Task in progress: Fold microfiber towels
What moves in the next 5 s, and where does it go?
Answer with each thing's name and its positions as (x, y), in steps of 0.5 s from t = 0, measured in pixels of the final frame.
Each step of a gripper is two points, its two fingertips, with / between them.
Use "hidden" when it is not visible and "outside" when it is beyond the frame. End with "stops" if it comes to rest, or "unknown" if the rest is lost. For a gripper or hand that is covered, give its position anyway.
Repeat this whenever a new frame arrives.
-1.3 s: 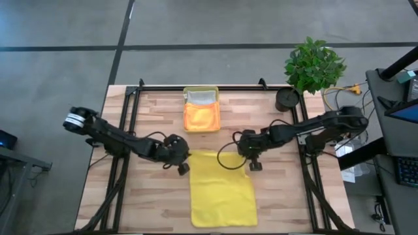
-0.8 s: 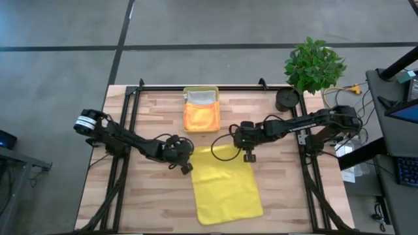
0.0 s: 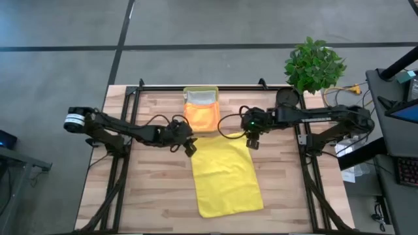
robot's left gripper: (194, 135)/(197, 139) (200, 175)/(199, 179) (211, 209)/(210, 213) (204, 216)/(203, 220) (204, 213)/(204, 217) (217, 221)/(217, 225) (199, 217)/(199, 222) (201, 206)/(197, 222) (200, 208)/(197, 222) (202, 204)/(202, 211) (202, 207)/(202, 207)
robot's right gripper: (244, 134)/(245, 130) (254, 151)/(255, 146) (264, 161)/(264, 157) (265, 161)/(264, 158) (264, 161)/(264, 158) (263, 161)/(264, 158) (259, 161)/(259, 158) (258, 161)/(258, 159) (260, 167)/(261, 165) (259, 179)/(258, 177) (261, 214)/(260, 211)

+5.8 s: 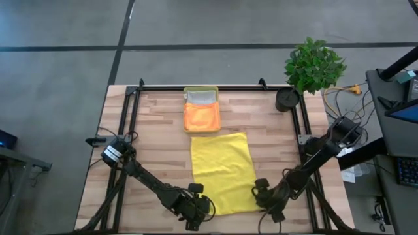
yellow microfiber towel: (225, 174) (225, 172) (230, 183) (229, 176) (230, 172) (228, 168) (227, 164) (228, 158) stops
robot's left gripper: (200, 209)/(200, 209) (198, 208)/(198, 208) (196, 219)/(196, 219) (197, 189)/(197, 189) (202, 168)/(202, 168) (201, 158)/(201, 158) (202, 149)/(202, 149) (203, 136)/(203, 136) (202, 124)/(207, 131) (204, 144)/(208, 151) (198, 151)/(203, 158)
robot's right gripper: (260, 211)/(257, 204) (261, 207)/(261, 207) (267, 216)/(267, 216) (261, 193)/(261, 193) (259, 177)/(259, 177) (255, 166)/(255, 166) (255, 159)/(255, 159) (257, 153)/(257, 153) (258, 151)/(259, 148) (250, 151)/(252, 147) (243, 154)/(243, 153)

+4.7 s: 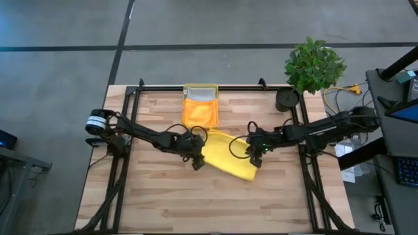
yellow microfiber towel: (229, 155) (229, 157) (231, 160) (229, 161) (229, 161) (230, 162) (232, 161) (231, 162) stops
robot's left gripper: (200, 148)/(204, 156) (198, 158)/(202, 164) (201, 156)/(203, 161) (209, 148)/(209, 149) (205, 141)/(206, 141) (201, 143)/(202, 143) (208, 165)/(209, 165) (208, 178)/(208, 178) (208, 184)/(208, 184) (205, 191)/(205, 191) (202, 184)/(201, 197)
robot's right gripper: (246, 152)/(246, 150) (244, 155)/(244, 155) (241, 155)/(241, 155) (244, 172)/(244, 172) (248, 180)/(248, 179) (248, 179)/(248, 179) (244, 164)/(244, 163) (247, 157)/(247, 157) (246, 168)/(246, 168) (254, 184)/(254, 183) (250, 190)/(250, 189)

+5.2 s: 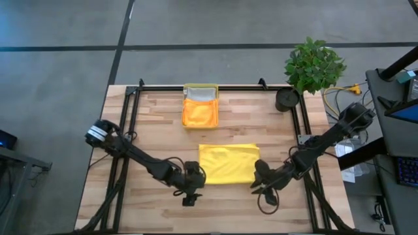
yellow microfiber towel: (229, 164) (229, 164) (229, 164) (224, 170) (220, 176) (217, 177) (214, 177) (213, 177) (214, 176) (227, 169) (230, 169)
robot's left gripper: (203, 181)/(202, 195) (205, 173)/(205, 187) (202, 171)/(203, 184) (198, 197)/(196, 207) (224, 166)/(224, 173) (240, 162)/(238, 170) (219, 152)/(223, 159) (222, 156)/(220, 165) (213, 175)/(209, 183) (228, 163)/(231, 171) (220, 157)/(223, 165)
robot's right gripper: (251, 193)/(251, 188) (254, 190)/(253, 182) (256, 183)/(255, 175) (253, 184)/(253, 177) (256, 185)/(256, 180) (260, 185)/(260, 181) (258, 180)/(258, 176) (257, 176)/(257, 172) stops

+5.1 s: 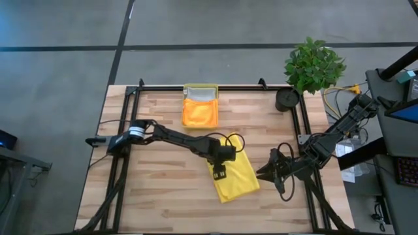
yellow microfiber towel: (231, 169) (223, 170) stops
robot's left gripper: (220, 160)/(222, 168) (215, 161)/(213, 169) (216, 158)/(213, 166) (217, 161)/(221, 168) (215, 161)/(217, 169) (216, 160)/(218, 168) (202, 186)/(198, 195) (199, 184)/(194, 192) (205, 181)/(199, 188) (207, 187)/(196, 197) (206, 191)/(197, 201)
robot's right gripper: (256, 177)/(256, 173) (256, 177)/(256, 173) (256, 177)/(256, 173) (255, 174)/(255, 169) (254, 174)/(254, 171) (253, 175)/(253, 171) (248, 187)/(248, 183) (249, 190)/(248, 186) (250, 193)/(250, 189) stops

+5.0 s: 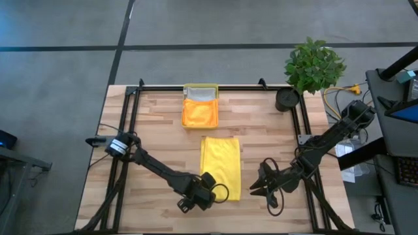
yellow microfiber towel: (221, 169) (221, 169) (219, 170) (218, 171) (218, 171) (222, 178) (222, 182) (220, 184) (220, 183) stops
robot's left gripper: (206, 191)/(197, 201) (204, 192)/(200, 197) (201, 193)/(201, 194) (200, 195)/(200, 195) (199, 195)/(199, 195) (201, 196)/(201, 196) (199, 203)/(199, 203) (200, 203)/(200, 203) (200, 189)/(200, 189) (203, 179)/(203, 179) (203, 185)/(203, 185)
robot's right gripper: (250, 194)/(250, 189) (250, 193)/(250, 189) (246, 197)/(245, 193) (240, 208)/(235, 199) (235, 200)/(233, 195) (238, 202)/(238, 202) (239, 210)/(239, 210) (241, 209)/(241, 209) (240, 197)/(240, 197) (238, 187)/(238, 187) (237, 191)/(237, 191)

